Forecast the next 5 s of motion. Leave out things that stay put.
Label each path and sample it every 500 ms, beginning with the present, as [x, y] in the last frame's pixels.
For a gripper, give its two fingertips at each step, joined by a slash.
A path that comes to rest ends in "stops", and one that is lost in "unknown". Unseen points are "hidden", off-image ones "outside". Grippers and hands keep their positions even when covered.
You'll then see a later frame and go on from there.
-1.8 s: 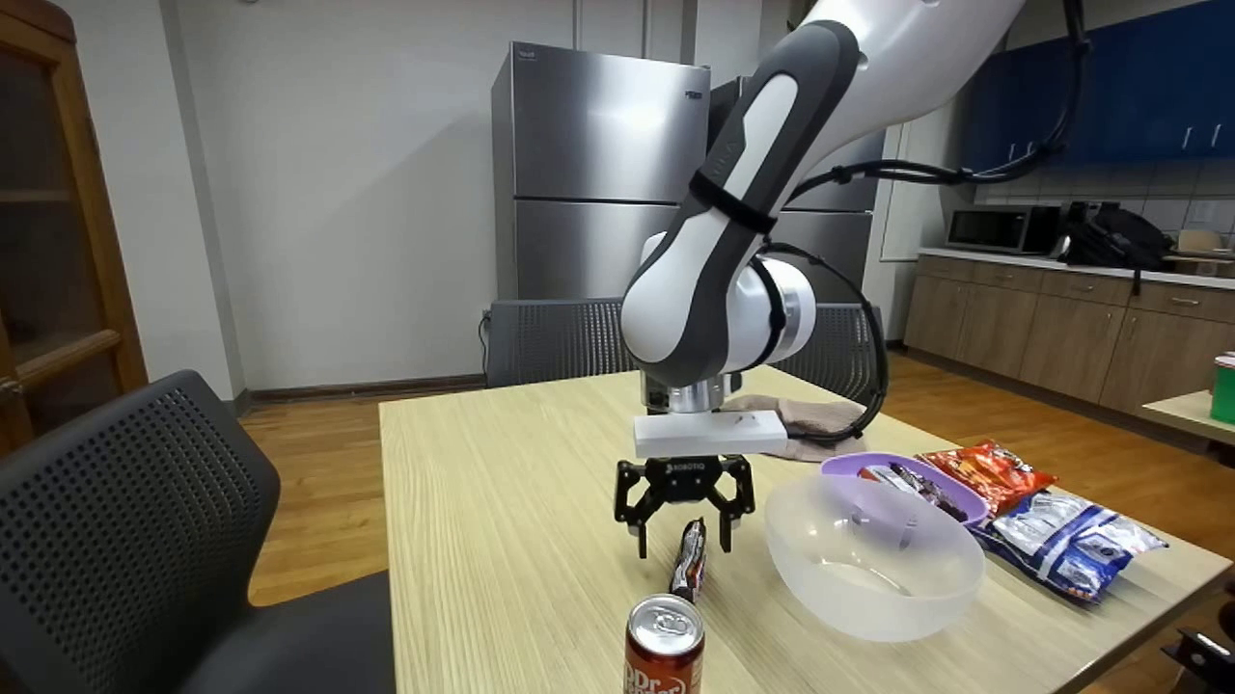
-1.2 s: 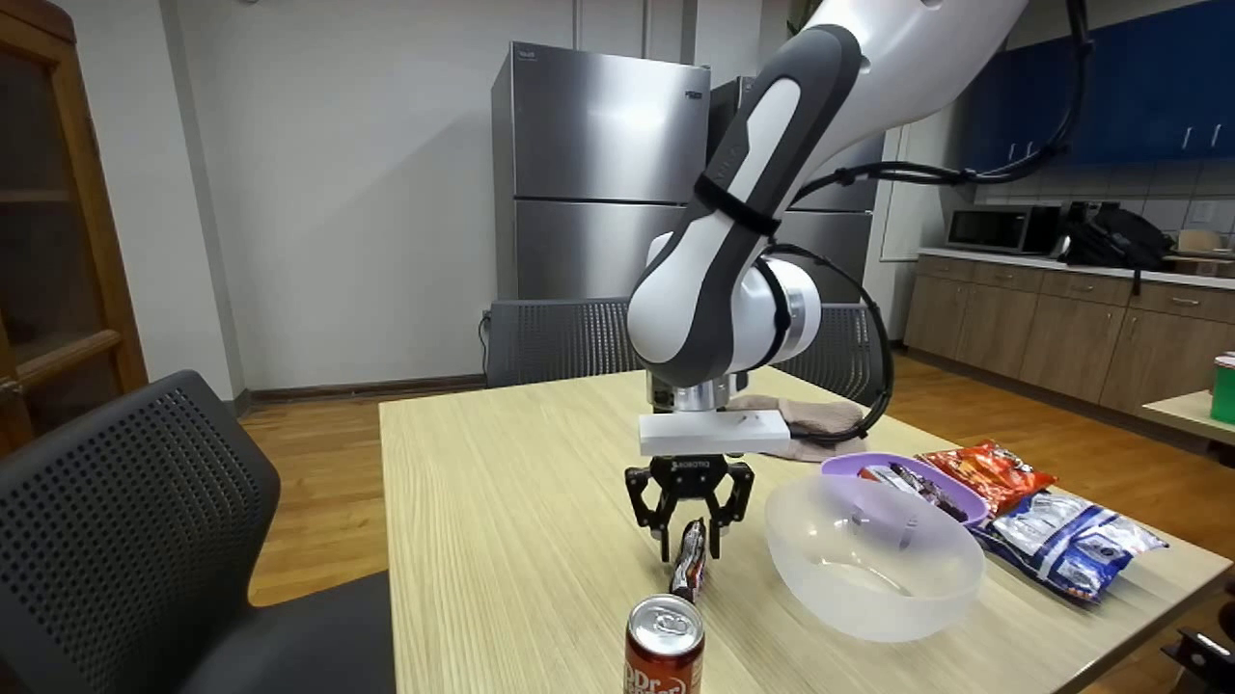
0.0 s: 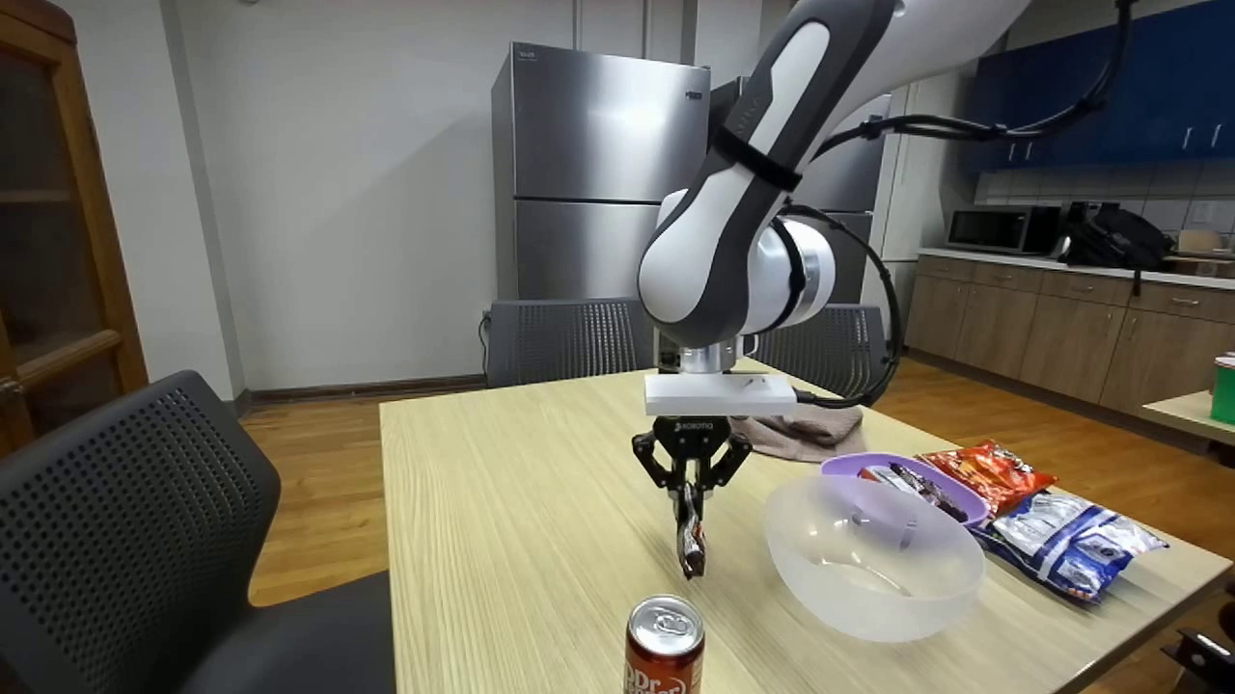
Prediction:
brown wrapped candy bar: [691, 528] [722, 479] [753, 472] [785, 467] stops
gripper: [695, 517]/[682, 518] [726, 468]/[713, 468] [775, 439]/[762, 437] [825, 429]/[813, 427] [852, 430]/[829, 427] [866, 415]/[812, 410] [846, 419]/[788, 414] [815, 443]/[757, 436] [813, 457]/[754, 450] [811, 478]/[751, 472] [811, 487]/[751, 481]

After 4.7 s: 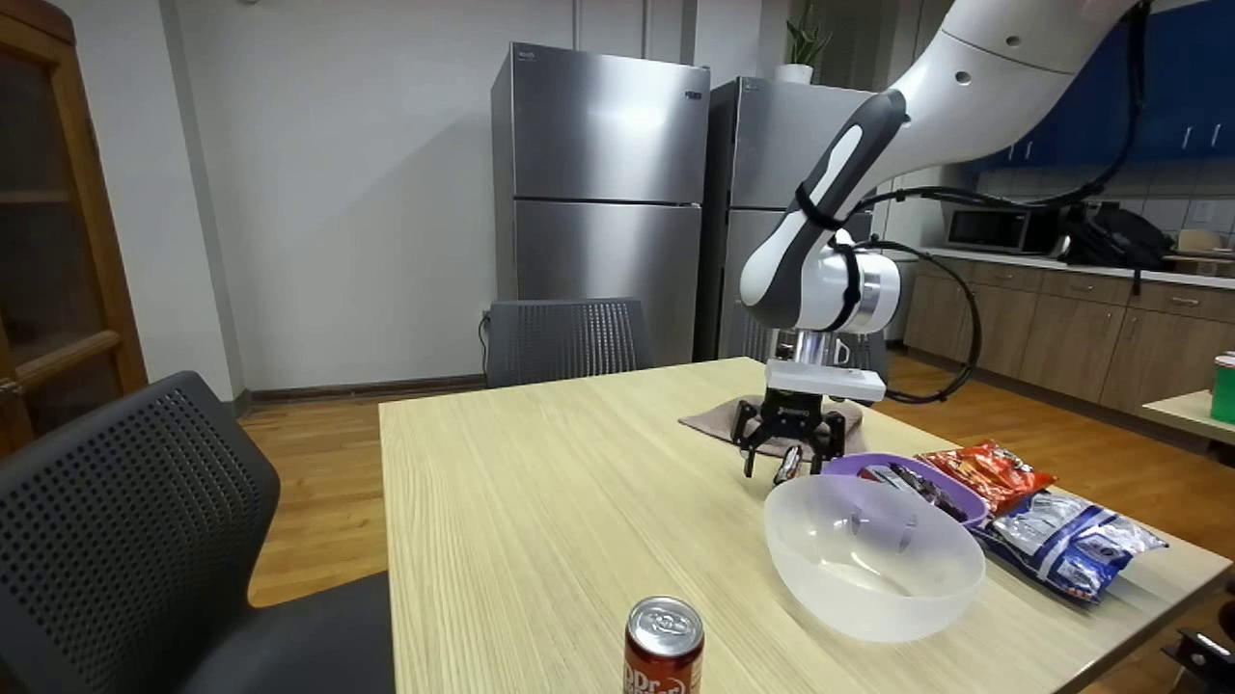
brown wrapped candy bar: [787, 467] [786, 467] [784, 468] [789, 462] [801, 454] [823, 456] [845, 458] [864, 464] [880, 475] [878, 481] [871, 482]
gripper: [811, 483]/[751, 477] [808, 491]/[754, 486] [790, 496]/[768, 493] [790, 493]/[772, 493] [803, 463]/[788, 465] [814, 452]/[798, 454] [842, 464]/[826, 466] [875, 484]/[860, 487] [897, 497]/[882, 500] [913, 490]/[875, 498] [924, 482]/[869, 492]

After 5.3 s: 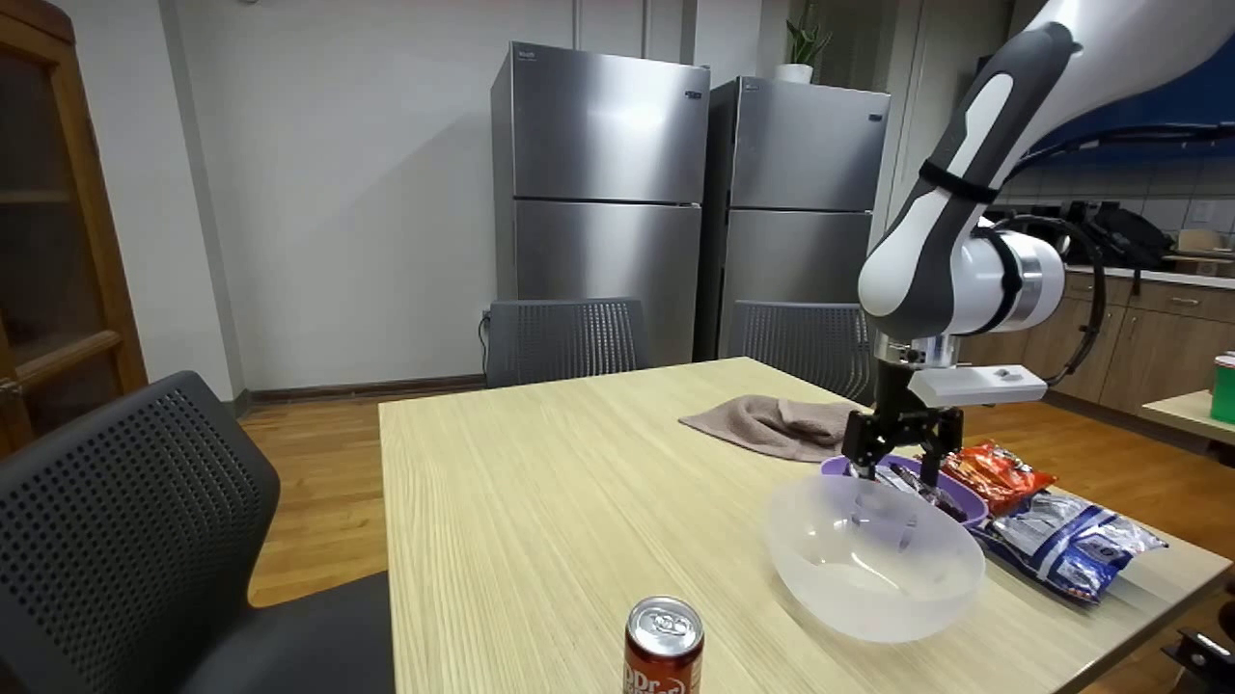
gripper: [924, 482]/[869, 492] [930, 479]/[874, 489] [962, 458]/[902, 463] [1015, 450]/[949, 449] [1046, 439]/[975, 432] [1069, 446]/[995, 431] [1052, 441]/[982, 426] [1024, 441]/[959, 426] [1009, 449]/[946, 435] [1013, 455]/[950, 441] [1014, 459]/[958, 447]

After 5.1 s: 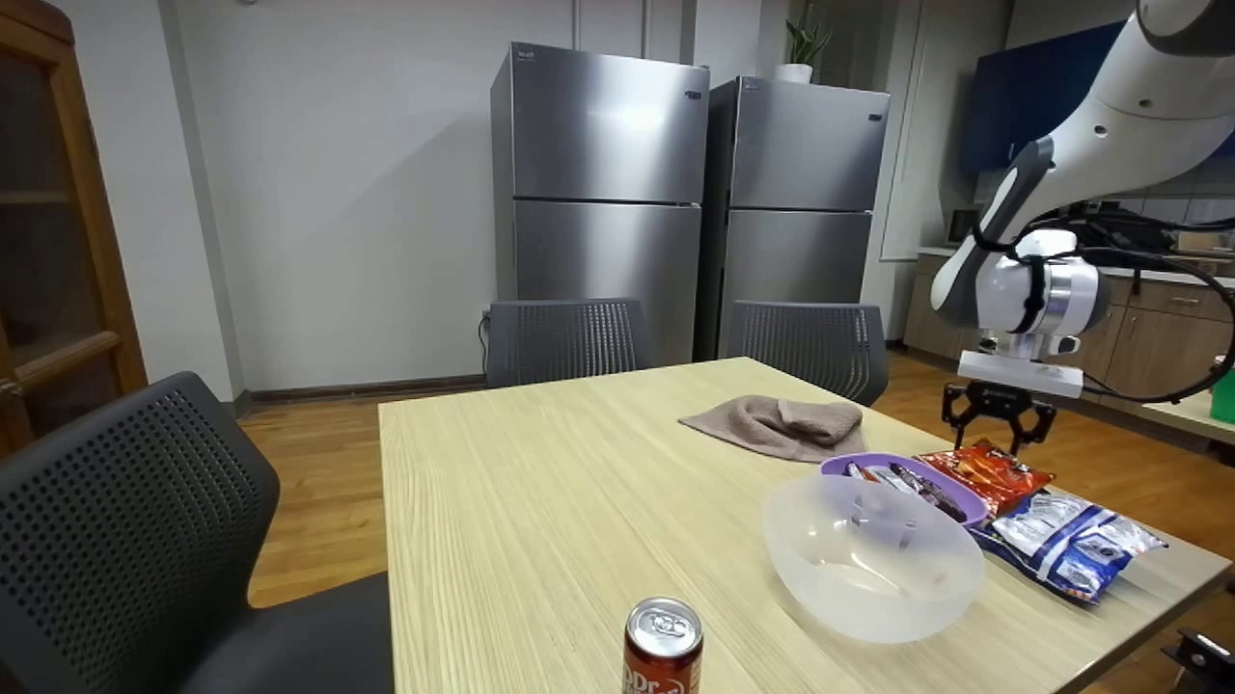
red Doritos bag: [986, 474] [982, 476] [982, 476] [977, 447] [972, 417] [971, 391] [964, 378] [933, 378] [894, 388] [871, 412] [866, 453]
gripper: [1011, 460]/[960, 449] [990, 461]/[977, 458] [983, 460]/[983, 460] [986, 434]/[985, 434] [975, 393]/[975, 393] [983, 365]/[982, 364] [975, 350]/[975, 349] [935, 348]/[934, 348] [887, 356]/[886, 356] [853, 374]/[852, 374] [838, 411]/[838, 411]

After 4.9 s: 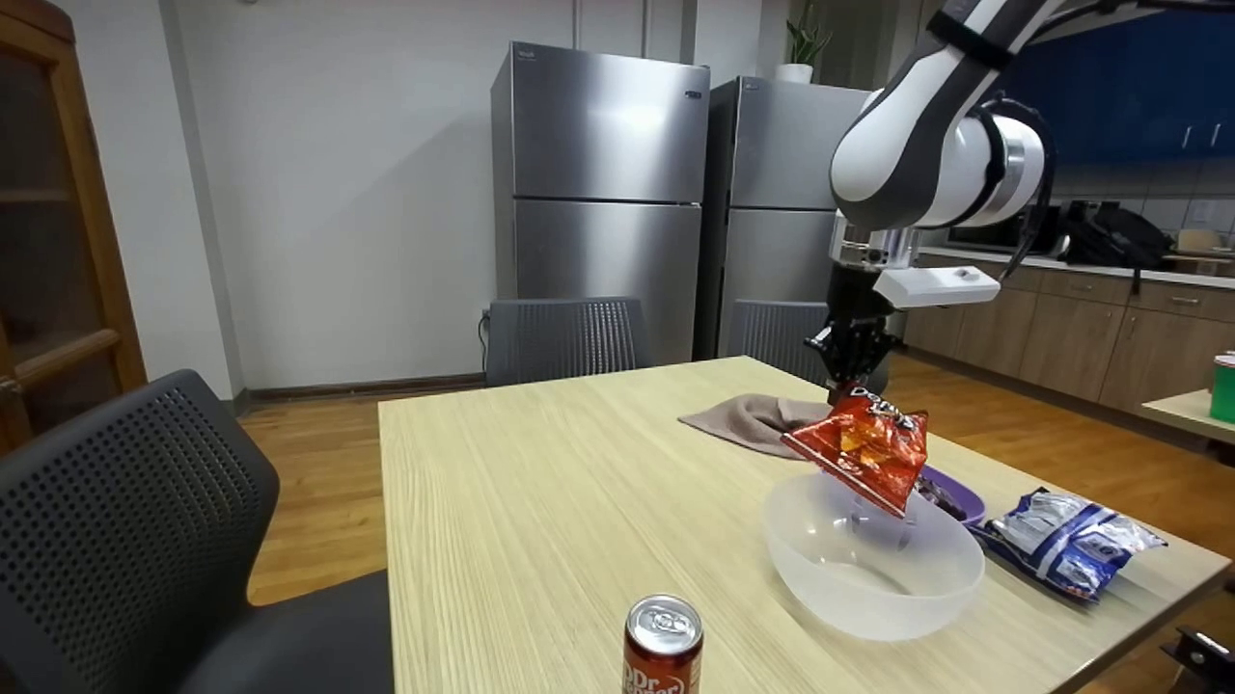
red Doritos bag: [864, 449] [875, 481] [875, 496] [875, 500] [866, 522] stops
gripper: [838, 406]/[837, 406] [841, 440]/[841, 440] [835, 449]/[834, 449] [832, 451]/[832, 451] [839, 451]/[827, 457] [851, 439]/[817, 456] [871, 426]/[830, 444] [909, 410]/[865, 424] [959, 400]/[909, 410] [1009, 406]/[954, 415] [1047, 446]/[983, 453]

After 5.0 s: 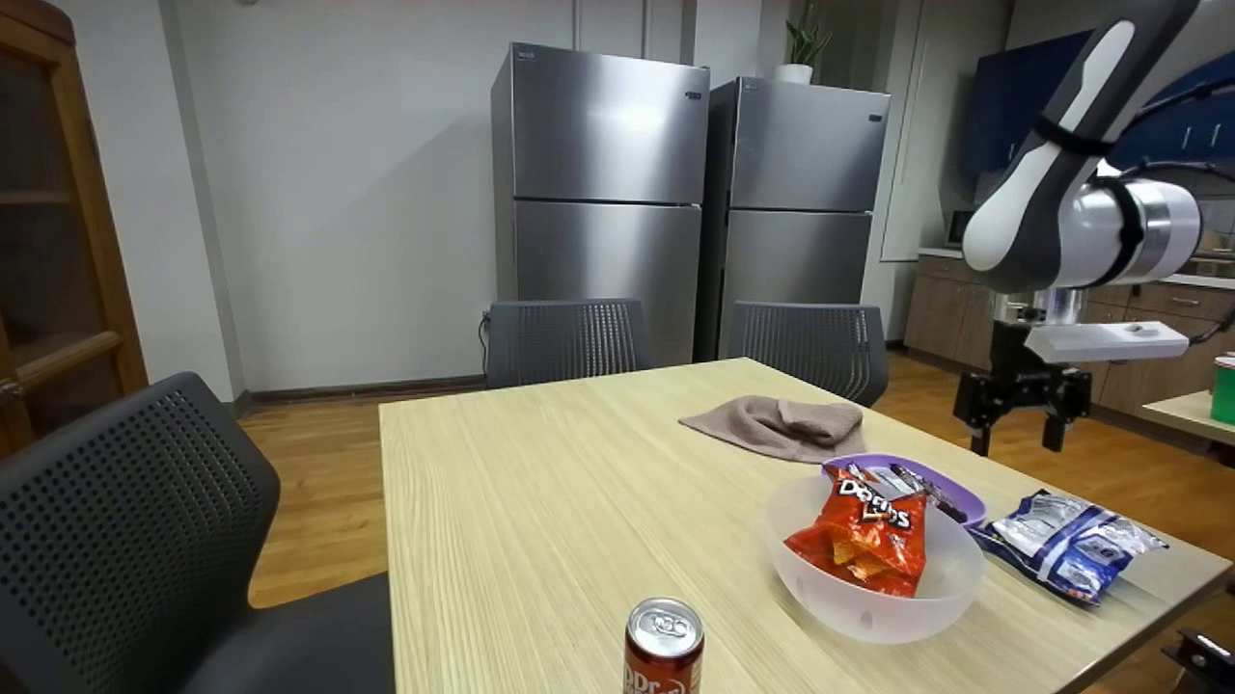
gripper: [1047, 446]/[983, 453] [1073, 483]/[1001, 487] [1084, 492]/[1008, 495] [1081, 498]/[1005, 502] [1077, 504]/[1007, 508] [1055, 513]/[1027, 514] [1044, 515]/[1043, 515] [1048, 509]/[1033, 510] [1069, 471]/[1011, 474] [1074, 454]/[1001, 458] [1074, 454]/[1001, 459]

